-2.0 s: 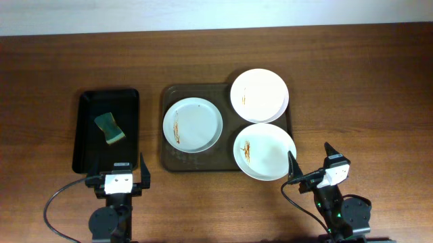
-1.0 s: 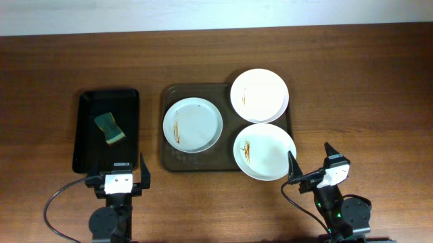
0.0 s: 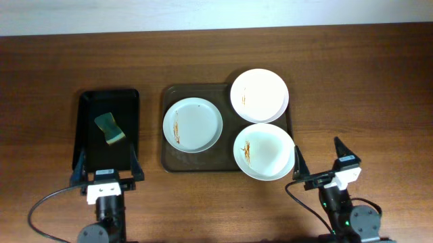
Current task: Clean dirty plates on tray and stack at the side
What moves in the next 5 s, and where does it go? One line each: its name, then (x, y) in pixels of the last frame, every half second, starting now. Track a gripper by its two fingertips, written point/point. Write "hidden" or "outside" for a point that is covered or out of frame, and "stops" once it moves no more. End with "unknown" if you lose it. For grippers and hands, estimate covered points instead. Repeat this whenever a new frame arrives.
robot's left gripper: (86, 149)/(129, 144) (70, 125)/(118, 122) (102, 79)/(142, 85) (105, 78)/(142, 79) (77, 110)/(105, 97) (78, 112)/(105, 99) (90, 126)/(100, 120) (99, 133)/(111, 125) (103, 124)/(113, 116) (113, 123)/(117, 119) (103, 121)/(118, 110)
robot's right gripper: (297, 146)/(333, 138) (301, 120)/(340, 111) (294, 90)/(331, 83) (264, 81)/(294, 80) (217, 111)/(228, 110) (216, 121)/(220, 121) stops

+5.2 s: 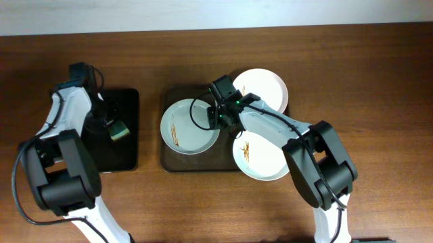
green and yellow sponge: (114, 126) (128, 120) (143, 113) (158, 107) (169, 114) (181, 122) (186, 128) (183, 131) (204, 117) (179, 107) (162, 98)
pale blue plate: (190, 126) (193, 126) (196, 126) (198, 126) (198, 125) (199, 125) (199, 125) (198, 128) stops
robot's left gripper: (110, 127)/(122, 118) (119, 125)/(119, 125) (144, 107)/(144, 107) (159, 107)/(159, 107) (183, 127)/(183, 127) (181, 108)/(181, 108) (193, 113)/(193, 113) (185, 133)/(185, 133) (204, 118)/(204, 118) (173, 124)/(173, 124) (162, 95)/(162, 95)
robot's right gripper: (217, 119)/(217, 119) (217, 119)/(217, 119) (214, 123)/(214, 123) (227, 125)/(227, 125) (227, 124)/(228, 124) (226, 123)/(226, 123) (227, 123)/(227, 123) (226, 124)/(226, 124) (225, 124)/(225, 124) (222, 125)/(223, 125) (219, 126)/(224, 127)

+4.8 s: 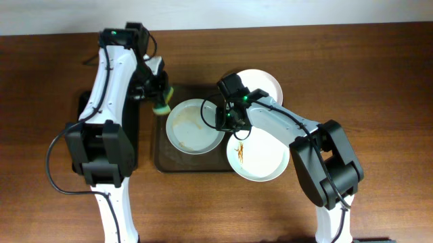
green and yellow sponge: (163, 101) (161, 93) (161, 91) (161, 91) (161, 91) (161, 89) (161, 89) (161, 90) (161, 90) (162, 90) (166, 99)
pale blue plate: (196, 126) (192, 128) (213, 96) (224, 90) (267, 95) (334, 111) (335, 113) stops
white plate: (258, 153) (258, 153) (258, 153) (258, 153) (258, 153) (258, 153) (257, 153) (257, 153) (241, 153) (215, 143) (198, 132)
robot's left gripper: (165, 105)/(165, 105) (162, 93)/(162, 93) (163, 91)/(163, 91) (163, 91)/(163, 91) (163, 91)/(163, 91) (163, 89)/(163, 89) (163, 89)/(163, 89) (163, 90)/(163, 90) (163, 90)/(163, 90) (163, 91)/(163, 91) (164, 97)/(164, 97)
robot's right gripper: (224, 125)/(224, 125) (220, 128)/(220, 128) (249, 105)/(249, 105) (242, 100)/(242, 100) (329, 97)/(329, 97) (363, 123)/(363, 123) (331, 101)/(352, 113) (281, 147)/(291, 148) (271, 148)/(271, 148) (220, 135)/(236, 138) (227, 137)/(228, 137)

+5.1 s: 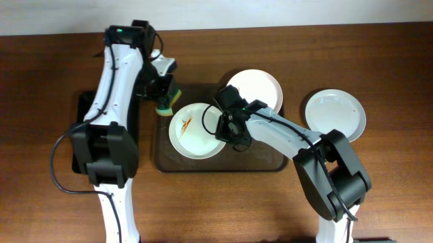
green and yellow sponge: (168, 102) (190, 124) (189, 133) (182, 129) (176, 110) (167, 94) stops
white plate: (198, 131) (198, 132) (197, 133) (196, 131) (197, 127) (201, 128) (214, 120) (226, 113) (267, 113) (348, 114) (334, 115)
robot's left gripper: (168, 102)/(168, 102) (188, 127)/(188, 127) (178, 117)/(178, 117) (192, 143)/(192, 143) (175, 117)/(175, 117) (168, 90)/(168, 90) (169, 88)/(169, 88) stops
robot's right gripper: (227, 137)/(227, 137) (227, 138)/(227, 138) (224, 137)/(224, 137) (225, 138)/(225, 138) (225, 136)/(225, 136) (223, 134)/(224, 134) (258, 126)/(258, 126) (249, 114)/(249, 114) (262, 121)/(263, 121) (373, 133)/(373, 134) (289, 85)/(303, 91)

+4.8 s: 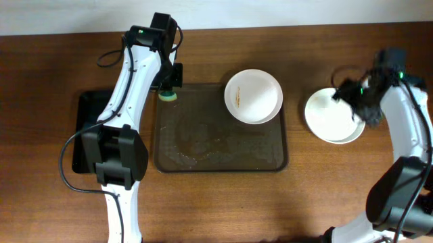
green and yellow sponge: (168, 92) (168, 92) (168, 92) (168, 90) (179, 95) (196, 105) (206, 110) (207, 108) (208, 107) (210, 111) (202, 110)
pale pink plate: (254, 97) (254, 97) (229, 119) (229, 119) (226, 117) (223, 114) (220, 112) (219, 113) (217, 113) (216, 116) (215, 118)
robot's left gripper: (169, 87)/(169, 87) (170, 87)/(170, 87) (170, 87)/(170, 87) (170, 85)/(170, 85) (172, 86)/(172, 86) (216, 105)/(216, 105) (214, 125)/(214, 125) (213, 99)/(213, 99) (221, 120)/(221, 120) (197, 112)/(197, 112) (215, 111)/(215, 111)
robot's right gripper: (333, 95)/(356, 111) (276, 112)/(280, 114) (249, 126)/(260, 127) (253, 110)/(257, 109) (249, 121)/(249, 121) (247, 122)/(247, 122) (247, 122)/(247, 122) (246, 122)/(247, 122) (244, 124)/(244, 124) stops

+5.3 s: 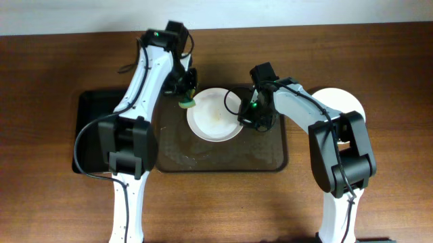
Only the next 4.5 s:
green and yellow sponge: (188, 97) (181, 84) (182, 84) (182, 84) (179, 85) (175, 87) (150, 101) (116, 127) stops
pale pink plate: (216, 115) (240, 116) (243, 109) (246, 101) (282, 107) (318, 112) (333, 114) stops
robot's left gripper: (191, 97)/(191, 97) (184, 79)/(184, 79) (184, 80)/(184, 80) (184, 80)/(184, 80) (184, 80)/(184, 80) (184, 80)/(184, 80) (110, 81)/(110, 81) (101, 128)/(131, 117) (80, 87)/(117, 72) (80, 87)/(117, 72)
robot's right gripper: (243, 125)/(243, 125) (269, 119)/(270, 119) (272, 113)/(272, 113) (266, 107)/(266, 107) (351, 107)/(351, 107) (353, 123)/(365, 131) (346, 107)/(377, 127) (345, 109)/(377, 128) (358, 107)/(402, 121) (342, 114)/(385, 119)

